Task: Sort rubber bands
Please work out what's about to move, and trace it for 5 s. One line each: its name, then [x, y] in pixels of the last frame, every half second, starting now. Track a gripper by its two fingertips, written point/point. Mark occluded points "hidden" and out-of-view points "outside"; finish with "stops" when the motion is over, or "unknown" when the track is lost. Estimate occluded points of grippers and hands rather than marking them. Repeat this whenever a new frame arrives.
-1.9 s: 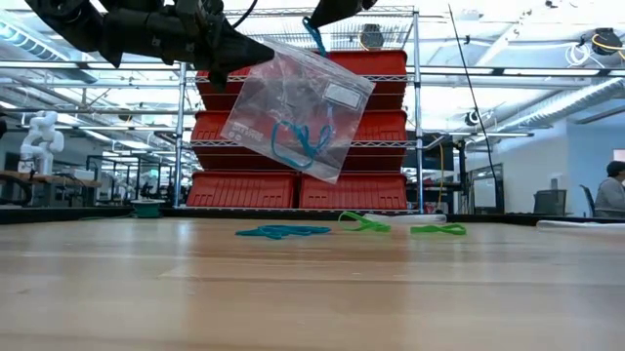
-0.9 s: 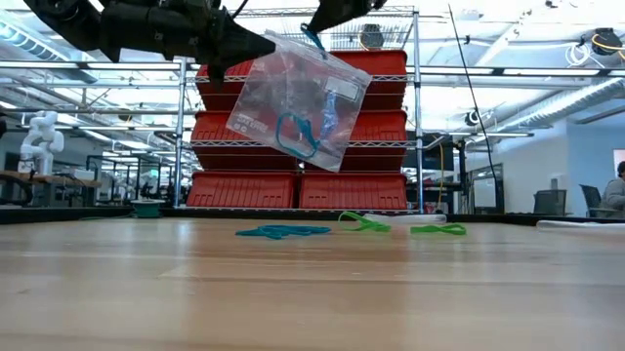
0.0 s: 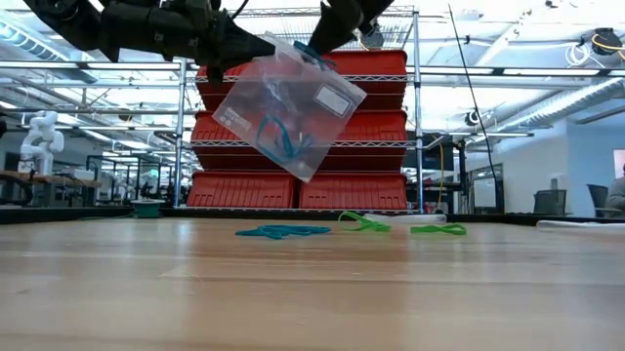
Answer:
clear zip bag: [289, 106] [274, 101] [278, 107] [281, 108] [283, 109] [268, 129] [241, 168] [234, 198] [268, 221] stops
blue rubber band: [313, 57] [311, 67] [309, 70] [300, 73] [304, 101] [291, 153] [252, 185] [237, 216] [270, 223] stops
blue rubber band: [282, 140] [268, 137] [278, 143] [281, 143] [282, 143] [266, 160] [236, 192] [225, 216] [259, 223] stops
robot's left gripper: [275, 51]/[275, 51] [274, 42]/[274, 42] [273, 46]/[273, 46] [273, 47]/[273, 47] [273, 47]/[273, 47] [271, 66]/[271, 66] [227, 102]/[227, 102] [246, 167]/[246, 168] [298, 165]/[303, 161] [274, 152]/[277, 143] [272, 149]/[273, 136]
robot's right gripper: [304, 58]/[304, 58] [303, 74]/[304, 75] [297, 51]/[301, 55] [297, 45]/[300, 48] [296, 41]/[303, 50] [321, 20]/[328, 34] [361, 73]/[366, 81] [369, 121]/[372, 130] [358, 144]/[368, 159] [319, 183]/[338, 194] [282, 217]/[303, 226]

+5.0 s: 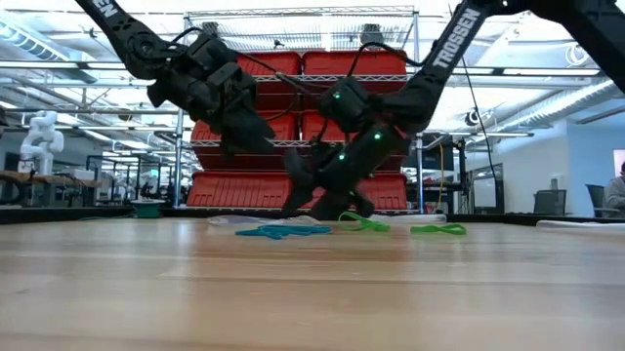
clear zip bag: [268, 221] [273, 220] [325, 157] [337, 133] [342, 117] [337, 114] [338, 114] [338, 113] [343, 111] [341, 114] [338, 117]
blue rubber band: [270, 223] [254, 226] [306, 174] [318, 152] [324, 138] [319, 135] [319, 135] [323, 138] [339, 147] [334, 148] [329, 150]
blue rubber band: [259, 223] [242, 226] [299, 168] [309, 142] [314, 126] [310, 125] [311, 129] [315, 132] [331, 140] [328, 145] [324, 150]
robot's left gripper: [272, 149]/[273, 136] [272, 132]/[271, 121] [277, 100]/[277, 99] [297, 71]/[292, 54] [293, 79]/[289, 62] [297, 73]/[292, 54] [299, 64]/[296, 54] [298, 56]/[297, 55] stops
robot's right gripper: [282, 217]/[303, 226] [297, 212]/[298, 212] [324, 105]/[324, 105] [338, 68]/[338, 68] [340, 64]/[340, 64] [338, 62]/[338, 62] [338, 62]/[338, 62] [338, 62]/[338, 62] [319, 24]/[321, 32] [303, 44]/[308, 52] [302, 51]/[306, 56]

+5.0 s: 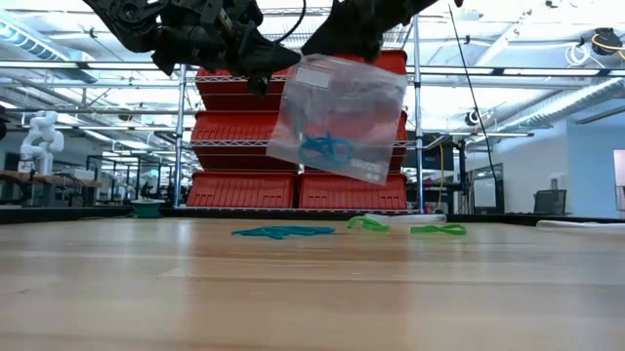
clear zip bag: [338, 117] [332, 116] [326, 115] [321, 115] [317, 117] [313, 120] [311, 121] [310, 122] [292, 136] [263, 160] [234, 184]
blue rubber band: [329, 150] [320, 148] [310, 145] [304, 144] [300, 143] [296, 143] [294, 142] [293, 142] [280, 155] [258, 177] [235, 199]
blue rubber band: [324, 150] [315, 147] [305, 144] [299, 144] [296, 146] [292, 148] [291, 149] [290, 149] [277, 161] [256, 180] [234, 200]
robot's left gripper: [299, 59]/[299, 59] [299, 57]/[299, 57] [299, 54]/[299, 54] [291, 48]/[291, 48] [289, 48]/[289, 48] [288, 53]/[288, 53] [287, 56]/[287, 56] [287, 57]/[287, 57] [286, 59]/[286, 59] [278, 55]/[278, 55] [235, 137]/[235, 137]
robot's right gripper: [302, 51]/[306, 56] [304, 56]/[304, 56] [317, 55]/[318, 55] [342, 70]/[342, 70] [363, 86]/[363, 86] [375, 96]/[375, 96] [372, 94]/[373, 95] [355, 79]/[357, 84] [354, 93]/[354, 94] [364, 101]/[364, 101] [370, 100]/[371, 101]

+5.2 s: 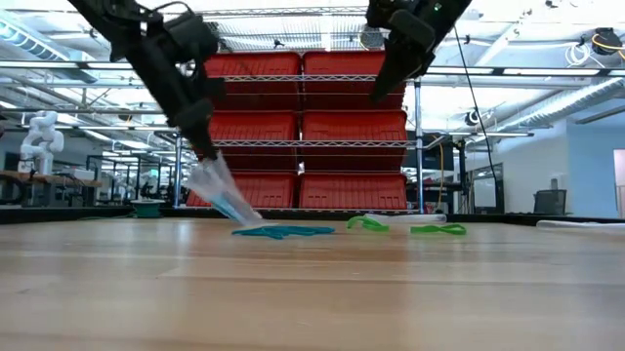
clear zip bag: [223, 193] [224, 207] [225, 220] stops
clear zip bag: [404, 218] [404, 218] [404, 218] [396, 218] [387, 218] [387, 218] [383, 207] [362, 177] [354, 164] [346, 151] [340, 144]
blue rubber band: [227, 208] [226, 215] [226, 221] stops
blue rubber band: [226, 208] [224, 215] [223, 221] stops
robot's left gripper: [214, 158]/[214, 158] [175, 187]/[176, 188] [220, 167]/[224, 162] [248, 139]/[249, 126] [243, 145]/[244, 132] [244, 145]/[244, 132] [249, 138]/[250, 126] [271, 106]/[269, 95] [297, 110]/[298, 99] [312, 100]/[313, 88] [313, 95]/[313, 94]
robot's right gripper: [370, 98]/[372, 100] [388, 113]/[390, 114] [398, 179]/[401, 178] [414, 224]/[414, 224] [389, 199]/[390, 200] [393, 226]/[395, 226] [389, 205]/[390, 205] [372, 140]/[372, 140] [365, 113]/[365, 113] [364, 108]/[363, 108] [363, 107]/[363, 107]

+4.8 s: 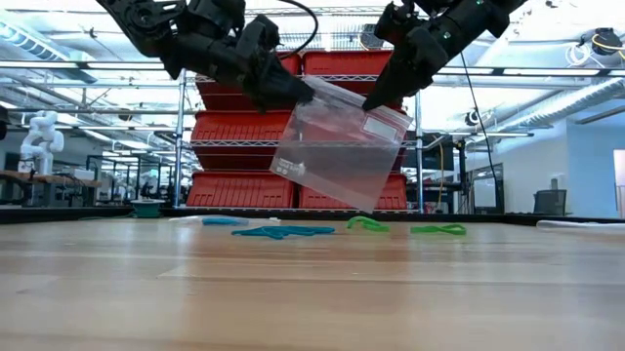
clear zip bag: [341, 143] [338, 145] [336, 147] [332, 149] [323, 151] [301, 149] [299, 150] [312, 152] [307, 146] [292, 133] [300, 128]
robot's left gripper: [312, 97]/[313, 94] [310, 101]/[310, 101] [312, 96]/[312, 96] [312, 97]/[312, 97] [313, 95]/[313, 95] [314, 94]/[313, 90] [311, 97]/[311, 97] [313, 92]/[313, 92] [314, 89]/[314, 89] [309, 78]/[309, 78] [307, 71]/[307, 71]
robot's right gripper: [362, 107]/[362, 107] [356, 91]/[356, 94] [317, 78]/[318, 85] [317, 81]/[317, 84] [318, 83]/[318, 84] [319, 85]/[319, 85] [322, 88]/[322, 92] [315, 77]/[317, 87] [319, 89]/[319, 90] [330, 101]/[330, 101] [356, 124]/[356, 124]

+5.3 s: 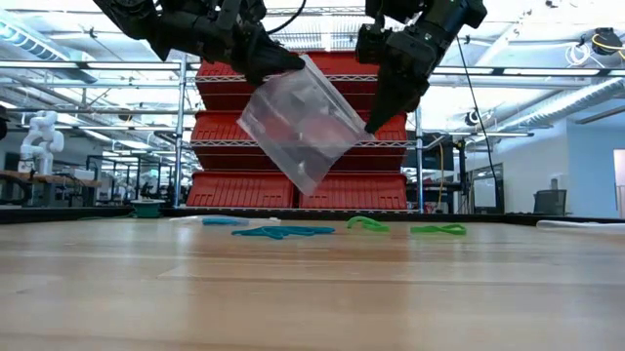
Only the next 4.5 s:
clear zip bag: [306, 125] [315, 125] [319, 130] [316, 131] [314, 132] [305, 134] [303, 138] [306, 137] [306, 135] [298, 140]
robot's left gripper: [303, 64]/[303, 64] [300, 68]/[300, 68] [298, 73]/[298, 73] stops
robot's right gripper: [370, 133]/[370, 134] [384, 138]/[383, 141] [371, 82]/[371, 92] [335, 82]/[336, 82] [330, 79]/[330, 80] [324, 86]/[324, 86] [327, 85]/[327, 85] [327, 105]/[327, 105] [317, 88]/[317, 88] [301, 115]/[301, 115]

